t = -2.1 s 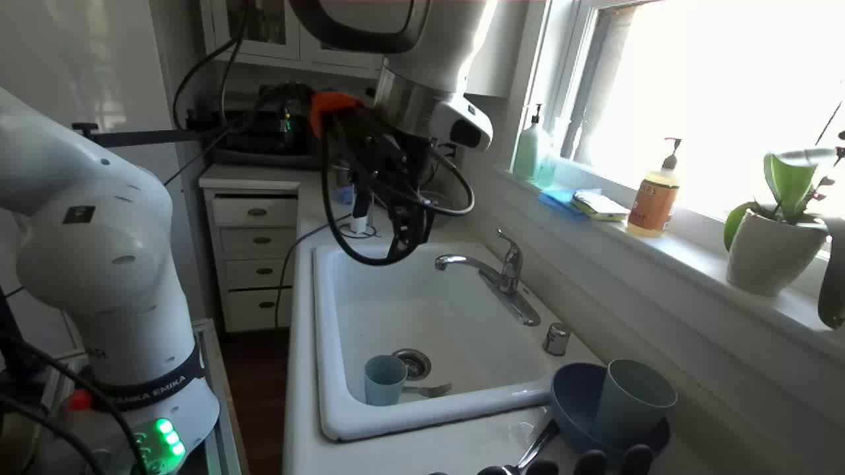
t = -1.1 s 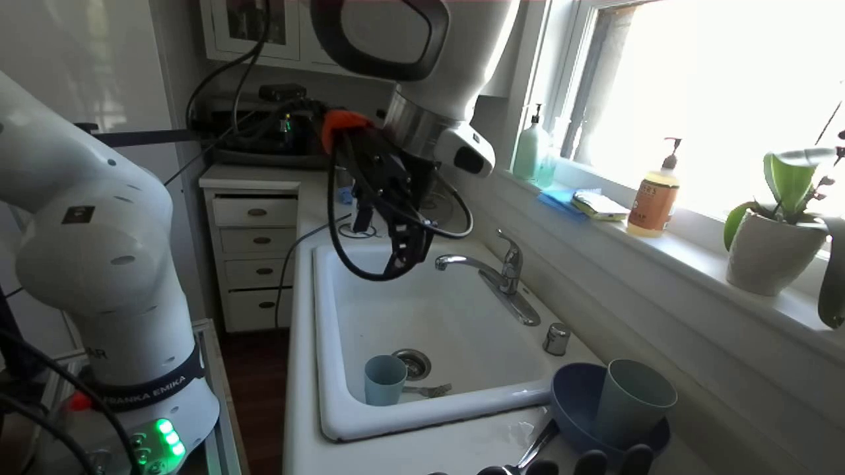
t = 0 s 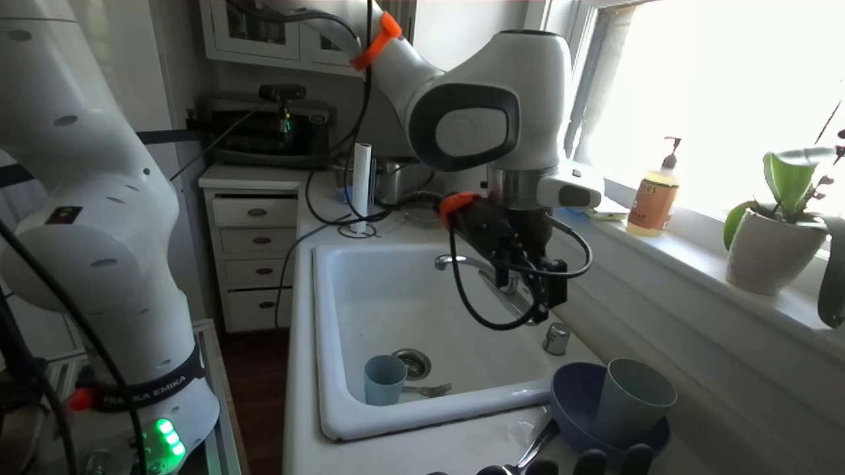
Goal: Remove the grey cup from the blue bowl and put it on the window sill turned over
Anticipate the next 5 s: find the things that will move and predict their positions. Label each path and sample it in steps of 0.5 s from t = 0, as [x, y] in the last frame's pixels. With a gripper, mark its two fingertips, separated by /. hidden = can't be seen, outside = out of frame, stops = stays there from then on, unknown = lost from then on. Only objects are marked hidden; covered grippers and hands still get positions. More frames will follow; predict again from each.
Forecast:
grey cup: [631, 404] [631, 404] [631, 404] [631, 404] [630, 403] [628, 400] [620, 395] [604, 385] [589, 375] [539, 372] [495, 386]
gripper: [538, 320]/[503, 288] [548, 321]/[516, 287] [616, 341]/[588, 301] [654, 393]/[632, 347] [648, 425]/[633, 380] [637, 420]/[628, 395] [623, 400]/[621, 397] [642, 388]/[641, 386] [608, 361]/[605, 359] [565, 347]/[562, 346] [518, 359]/[515, 359]

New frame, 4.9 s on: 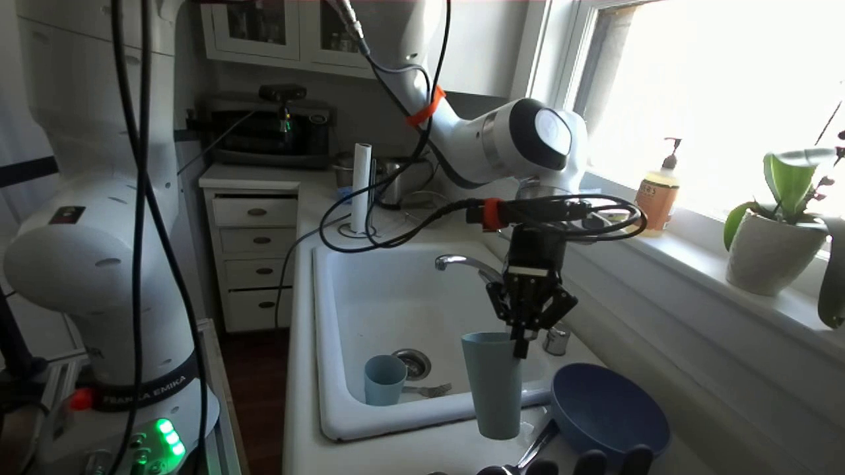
grey cup: [494, 383] [500, 406] [498, 410] [495, 411] [489, 413] [478, 416] [466, 419] [442, 434] [419, 455] stops
gripper: [521, 356]/[518, 356] [522, 375]/[519, 375] [531, 387]/[504, 387] [544, 384]/[490, 383] [542, 381]/[490, 372] [534, 380]/[492, 361] [540, 384]/[509, 359] [535, 408]/[519, 382] [527, 415]/[516, 390] [485, 435]/[478, 409] [447, 462]/[449, 428]

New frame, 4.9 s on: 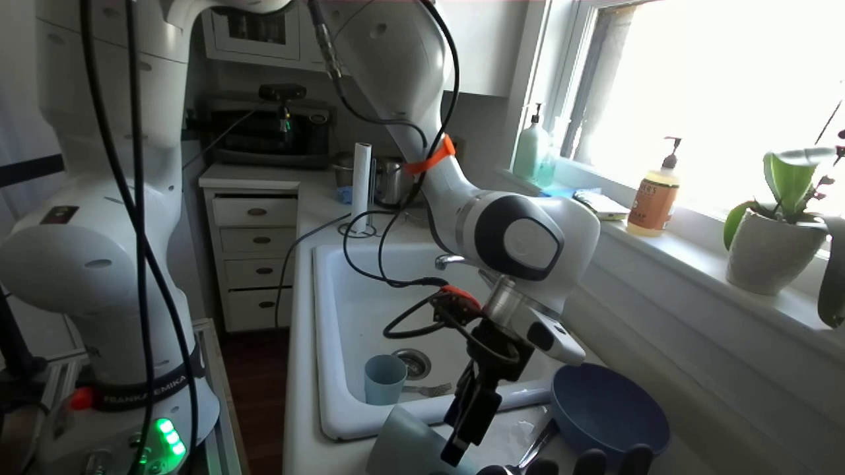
grey cup: [419, 454] [419, 453] [422, 446] [458, 410] [487, 351] [514, 287] [562, 241] [622, 205] [656, 200] [698, 208] [690, 213]
gripper: [450, 460]/[451, 427] [439, 471]/[443, 433] [440, 471]/[443, 440] [480, 434]/[473, 408] [533, 317]/[516, 303] [549, 269]/[529, 258] [589, 239]/[567, 227] [646, 198]/[618, 182] [680, 196]/[649, 178] [745, 199]/[710, 175] [709, 208]/[678, 186]

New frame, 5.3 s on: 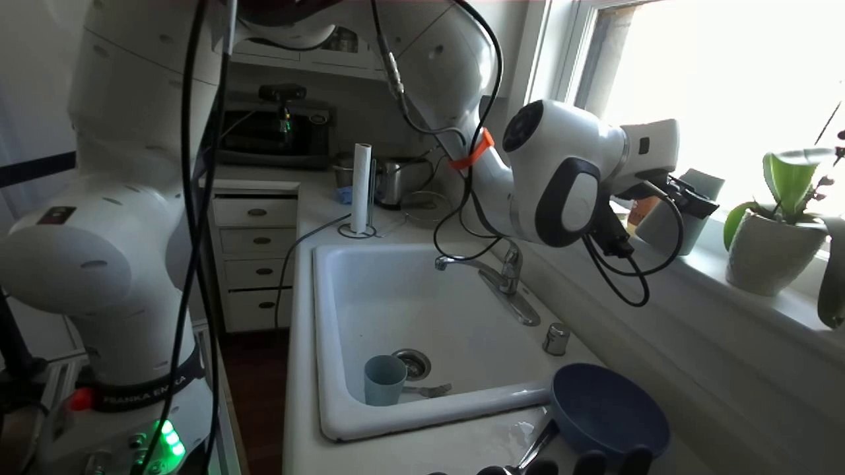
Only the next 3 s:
grey cup: [679, 215] [687, 216] [694, 222] stops
gripper: [707, 207]/[676, 186] [715, 207]/[684, 186] [729, 207]/[696, 188] [731, 214]/[691, 192] [752, 194]/[705, 172] [763, 178]/[712, 160] [786, 193]/[725, 175]

